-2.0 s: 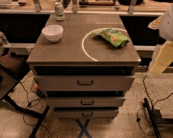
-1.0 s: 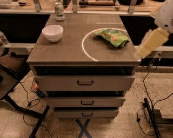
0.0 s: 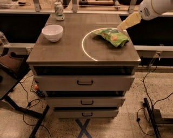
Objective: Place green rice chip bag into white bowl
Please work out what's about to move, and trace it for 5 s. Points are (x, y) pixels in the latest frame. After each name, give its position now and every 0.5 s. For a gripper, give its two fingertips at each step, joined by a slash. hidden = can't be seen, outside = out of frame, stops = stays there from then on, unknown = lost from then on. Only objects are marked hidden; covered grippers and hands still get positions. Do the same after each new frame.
green rice chip bag: (113, 37) (113, 37) (113, 37) (113, 37) (113, 36) (113, 35) (113, 34) (113, 34) (113, 34) (113, 34) (112, 24)
robot gripper: (119, 30)/(119, 27) (116, 31)/(116, 28) (109, 36)/(110, 33) (107, 40)/(108, 36) (109, 40)/(110, 35) (109, 39)/(110, 35) (110, 38)/(111, 35) (110, 38)/(111, 35) (110, 38)/(111, 35) (110, 38)/(111, 35) (109, 28)/(109, 25)

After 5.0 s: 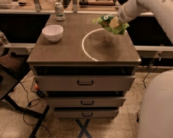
green rice chip bag: (112, 24) (108, 4) (102, 0) (95, 1) (87, 4) (80, 7) (77, 8) (69, 10) (61, 10) (54, 9) (50, 10)
robot gripper: (109, 28)/(109, 25) (104, 8)/(105, 5) outside outside outside (72, 8)/(73, 6) (72, 8)/(73, 6) (65, 10)/(65, 8) (57, 10)/(58, 8) (50, 10)/(51, 7) (46, 12)/(47, 10)

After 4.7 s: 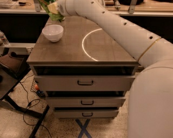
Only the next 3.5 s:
green rice chip bag: (52, 9) (49, 11) (47, 13) (45, 17) (46, 20) (46, 22) (47, 23) (47, 24)
robot gripper: (47, 9)/(48, 7) (46, 13)/(47, 11) (44, 18)/(45, 15) (44, 22)/(44, 19) (45, 24)/(45, 21) (45, 26)/(45, 23) (45, 27)/(46, 25) (46, 28)/(46, 25)

